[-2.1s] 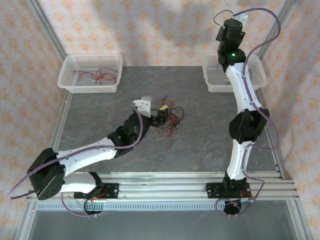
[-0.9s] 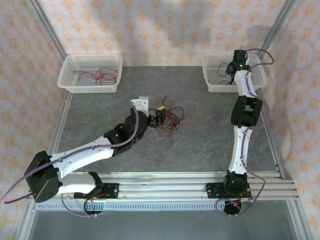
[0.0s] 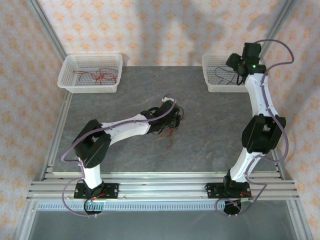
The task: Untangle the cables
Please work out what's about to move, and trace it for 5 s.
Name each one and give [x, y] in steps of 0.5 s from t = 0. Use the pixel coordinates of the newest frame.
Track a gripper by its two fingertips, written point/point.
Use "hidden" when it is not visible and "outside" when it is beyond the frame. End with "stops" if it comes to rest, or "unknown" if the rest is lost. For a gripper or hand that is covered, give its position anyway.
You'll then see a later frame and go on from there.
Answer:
black cable: [170, 112] [171, 113] [172, 113] [172, 112] [170, 108] [169, 102] [167, 96] [166, 90] [166, 89] [167, 94] [170, 97]
robot's left gripper: [165, 115]/[176, 118] [166, 115]/[171, 117] [168, 108]/[168, 108] [173, 98]/[173, 98] [174, 95]/[174, 95] [176, 89]/[176, 89] [172, 81]/[172, 81] [170, 70]/[170, 70] [167, 69]/[167, 69] [169, 73]/[169, 73] [173, 75]/[173, 75]
robot's right gripper: [232, 61]/[243, 67] [224, 82]/[235, 87] [217, 90]/[225, 94] [180, 107]/[186, 110] [173, 111]/[177, 114] [174, 111]/[178, 114] [175, 111]/[178, 114] [177, 113]/[180, 116] [182, 103]/[190, 102] [175, 97]/[184, 90] [167, 96]/[174, 87]

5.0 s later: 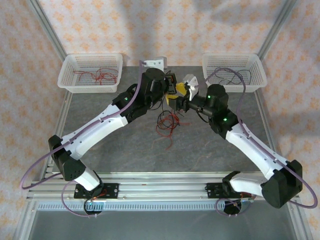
black cable: [170, 97] [176, 89] [182, 82] [195, 70] [219, 49] [223, 50] [223, 58] [223, 67] [222, 72] [222, 75] [222, 76]
robot's left gripper: [173, 75]/[173, 75] [172, 74]/[172, 74] [156, 77]/[174, 74] [144, 81]/[162, 79] [143, 82]/[161, 80] [143, 82]/[161, 80] [142, 84]/[160, 82] [143, 86]/[162, 84] [144, 86]/[162, 85] [147, 93]/[164, 92] [147, 101]/[164, 100]
robot's right gripper: [167, 96]/[174, 87] [169, 89]/[169, 89] [174, 78]/[174, 78] [191, 60]/[191, 60] [220, 35]/[220, 35] [228, 29]/[228, 29] [223, 43]/[223, 43] [225, 63]/[225, 63] [223, 67]/[227, 69] [225, 70]/[236, 74] [237, 63]/[254, 68]

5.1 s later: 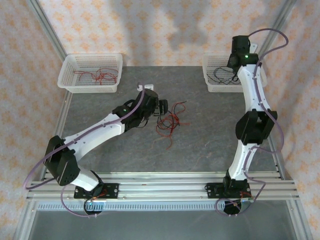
red cable: [166, 129] [166, 129] [166, 129] [166, 129] [166, 129] [166, 129] [166, 129] [166, 129] [162, 123] [159, 120] [158, 121]
robot's left gripper: [148, 104]/[164, 103] [156, 115]/[166, 117] [161, 115]/[165, 117] [161, 117]/[165, 119] [151, 125]/[155, 126] [154, 129]/[158, 129] [155, 128]/[159, 129] [157, 127]/[157, 127] [160, 105]/[160, 105] [161, 103]/[161, 103] [144, 113]/[161, 113]
robot's right gripper: [237, 63]/[254, 68] [224, 80]/[239, 84] [216, 90]/[228, 94] [216, 91]/[228, 94] [215, 91]/[227, 95] [215, 92]/[226, 95] [214, 94]/[225, 97] [212, 95]/[223, 98] [184, 110]/[195, 112] [171, 117]/[182, 119] [174, 113]/[186, 115]

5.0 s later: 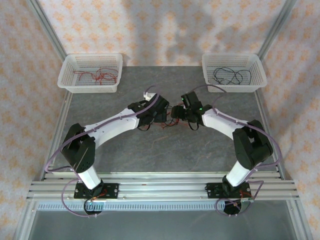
red cable: [158, 121] [156, 122] [155, 122] [153, 112] [150, 98] [147, 86] [147, 84] [139, 75] [117, 60] [101, 58] [99, 63]
black cable: [169, 116] [169, 116] [168, 116] [167, 114] [166, 111] [165, 107] [166, 107] [176, 109] [184, 114] stops
red cable: [176, 116] [176, 116] [175, 116] [174, 115] [170, 113] [167, 109] [169, 109] [181, 111] [189, 115] [189, 118] [189, 119]
black cable: [170, 117] [170, 117] [169, 116] [168, 115] [167, 111] [166, 107] [168, 107] [178, 109] [185, 114] [186, 117] [186, 117]
robot's left gripper: [144, 113]/[161, 113] [142, 118]/[156, 116] [144, 118]/[149, 117] [146, 109]/[146, 109] [144, 85]/[144, 85] [144, 75]/[144, 75] [144, 73]/[144, 73] [135, 63]/[135, 63] [114, 49]/[114, 49] [100, 46]/[100, 46] [98, 48]/[98, 48]
robot's right gripper: [174, 113]/[186, 115] [175, 113]/[187, 115] [176, 112]/[188, 114] [176, 112]/[188, 114] [176, 113]/[188, 115] [169, 110]/[179, 112] [173, 107]/[177, 108] [189, 109]/[189, 109] [198, 113]/[198, 113] [191, 110]/[199, 111] [190, 110]/[202, 112]

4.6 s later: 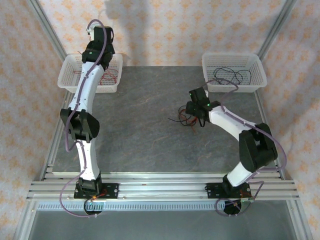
red cable: [98, 58] [99, 65] [99, 75] stops
black cable: [185, 116] [185, 116] [185, 116] [185, 116] [185, 116] [185, 116] [185, 116] [185, 116] [181, 111] [177, 103] [177, 101]
red cable: [189, 119] [189, 119] [189, 119] [189, 119] [189, 119] [189, 119] [189, 119] [189, 118] [183, 115] [176, 112] [179, 115]
robot's left gripper: [98, 46]/[98, 46] [100, 54]/[100, 54] [100, 69]/[103, 68] [92, 65]/[103, 61] [83, 72]/[94, 68] [93, 66]/[107, 61] [99, 78]/[112, 74] [99, 79]/[113, 75] [111, 85]/[123, 82] [140, 100]/[150, 101] [157, 115]/[168, 119]
robot's right gripper: [190, 108]/[200, 110] [191, 109]/[202, 111] [191, 110]/[203, 112] [191, 109]/[203, 111] [189, 111]/[200, 113] [185, 120]/[191, 121] [185, 119]/[188, 119] [186, 119]/[187, 119] [183, 108]/[183, 108] [178, 103]/[178, 103] [177, 101]/[177, 101]

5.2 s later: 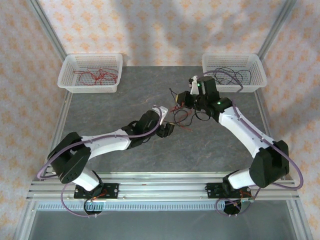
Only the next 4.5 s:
black cable: [177, 100] [178, 97] [185, 86] [193, 75] [213, 59] [228, 62] [225, 71] [221, 75] stops
red cable: [181, 116] [182, 116] [180, 115] [178, 115] [175, 114] [172, 116] [170, 120] [168, 124] stops
robot's left gripper: [161, 118]/[172, 124] [159, 114]/[169, 119] [162, 109]/[162, 109] [157, 117]/[157, 117] [155, 117]/[155, 117] [153, 117]/[153, 117] [150, 125]/[150, 125] [141, 126]/[146, 127] [144, 123]/[150, 124] [154, 124]/[158, 125]
robot's right gripper: [177, 99]/[177, 99] [178, 97]/[178, 97] [181, 96]/[181, 96] [191, 77]/[191, 77] [216, 55]/[216, 55] [233, 56]/[233, 56] [226, 68]/[226, 68] [221, 72]/[227, 75] [211, 79]/[217, 83] [200, 95]/[207, 98]

